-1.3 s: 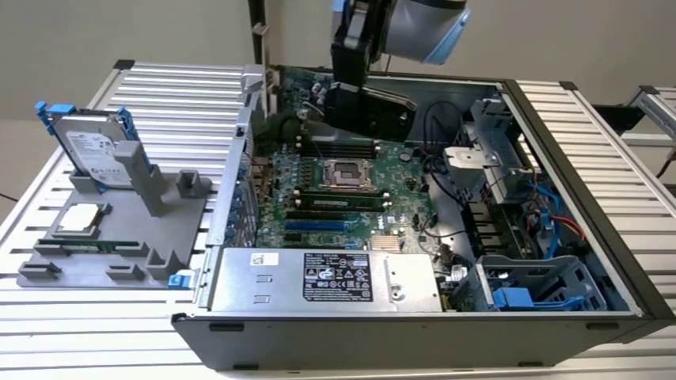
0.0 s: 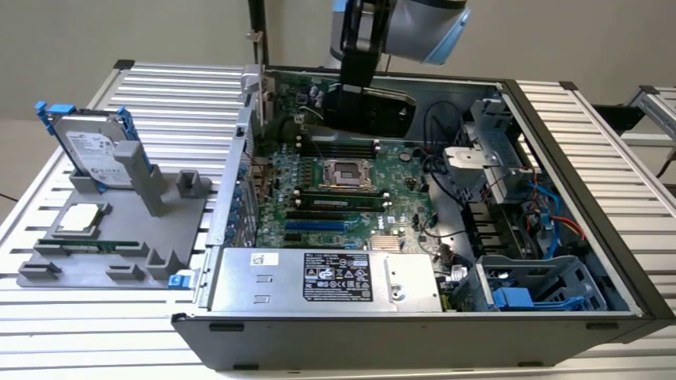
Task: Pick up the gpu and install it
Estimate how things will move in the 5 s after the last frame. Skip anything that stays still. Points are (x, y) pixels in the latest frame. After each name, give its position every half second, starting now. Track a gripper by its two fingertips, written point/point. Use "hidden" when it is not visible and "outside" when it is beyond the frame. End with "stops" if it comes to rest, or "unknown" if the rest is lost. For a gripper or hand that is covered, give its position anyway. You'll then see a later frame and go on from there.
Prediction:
graphics card with black cooler: (337, 104) (337, 105) (336, 105) (336, 105) (339, 109) (343, 113) (346, 117) (349, 120) (349, 122) stops
robot gripper: (352, 93)/(352, 85) (354, 93)/(353, 85) (356, 93)/(354, 85) (358, 93)/(355, 85) (361, 96)/(358, 88) (366, 100)/(362, 92) (369, 103)/(365, 96) (372, 106)/(368, 99) (372, 109)/(368, 101) stops

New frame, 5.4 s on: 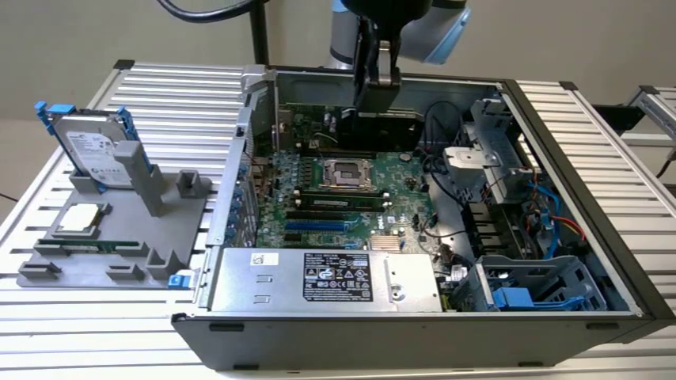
graphics card with black cooler: (350, 128) (350, 130) (349, 132) (349, 135) (348, 137) (348, 139) (348, 141) (348, 143) stops
robot gripper: (371, 116)/(368, 109) (371, 118)/(368, 111) (370, 121)/(367, 114) (370, 125)/(367, 117) (369, 127)/(366, 119) (369, 129)/(366, 121) (368, 131)/(366, 124) (368, 133)/(366, 126) (367, 135)/(365, 128) stops

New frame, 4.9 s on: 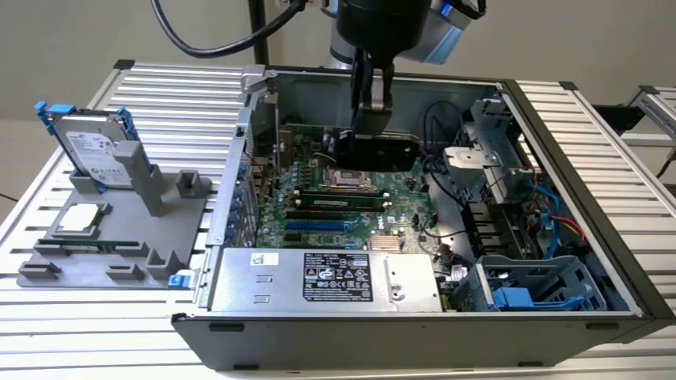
graphics card with black cooler: (348, 148) (347, 150) (347, 152) (347, 154) (346, 156) (346, 157) stops
robot gripper: (367, 138)/(364, 131) (367, 140)/(364, 133) (367, 142)/(364, 135) (367, 144)/(364, 137) (367, 146)/(364, 139) (367, 148)/(364, 140) stops

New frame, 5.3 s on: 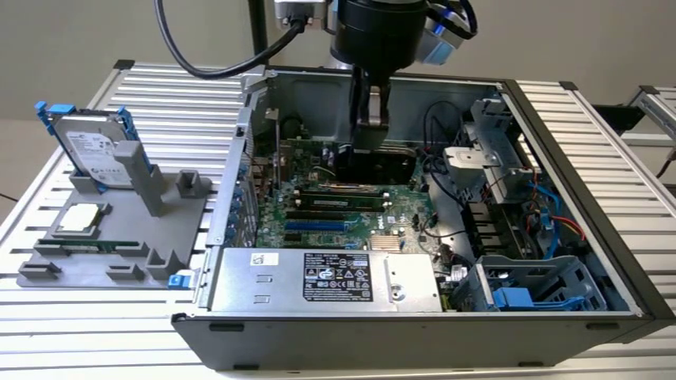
graphics card with black cooler: (345, 163) (345, 165) (345, 167) (345, 169) (345, 171) (347, 171) (350, 172) (353, 173) (355, 174) stops
robot gripper: (365, 153)/(363, 146) (365, 155)/(363, 148) (365, 158)/(363, 150) (365, 160)/(363, 153) (364, 163)/(362, 155) (366, 164)/(364, 157) (369, 165)/(367, 157) (372, 165)/(370, 158) (375, 166)/(372, 159) stops

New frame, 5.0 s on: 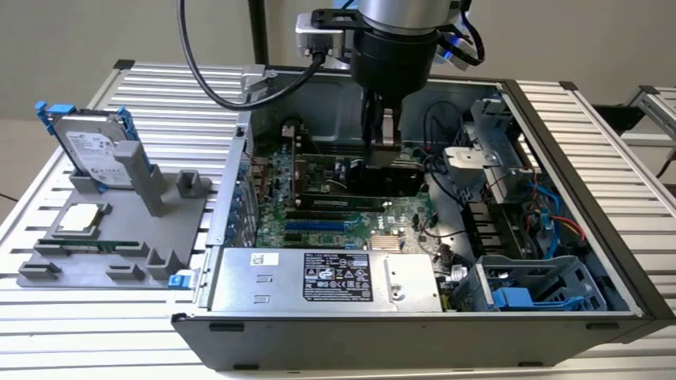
graphics card with black cooler: (358, 175) (358, 177) (358, 179) (358, 180) (357, 182) (357, 183) (357, 185) (356, 186) stops
robot gripper: (378, 169)/(375, 161) (377, 170)/(374, 163) (377, 172)/(374, 165) (376, 174)/(373, 167) (376, 176)/(373, 169) (376, 178)/(373, 171) (376, 180)/(373, 172) stops

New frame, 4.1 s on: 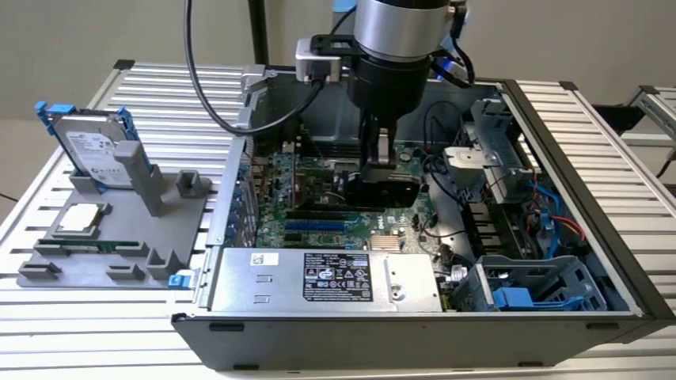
graphics card with black cooler: (356, 188) (356, 189) (355, 191) (355, 192) (355, 193) (353, 194) (351, 195) (349, 195) (345, 196) (341, 198) (339, 198)
robot gripper: (375, 183)/(372, 175) (374, 184)/(372, 176) (374, 185)/(371, 177) (373, 186)/(371, 178) (373, 187)/(371, 179) (371, 188)/(369, 180) (369, 189)/(367, 182) (367, 190)/(364, 183) (363, 192)/(361, 184) (359, 193)/(358, 186) (357, 194)/(356, 187)

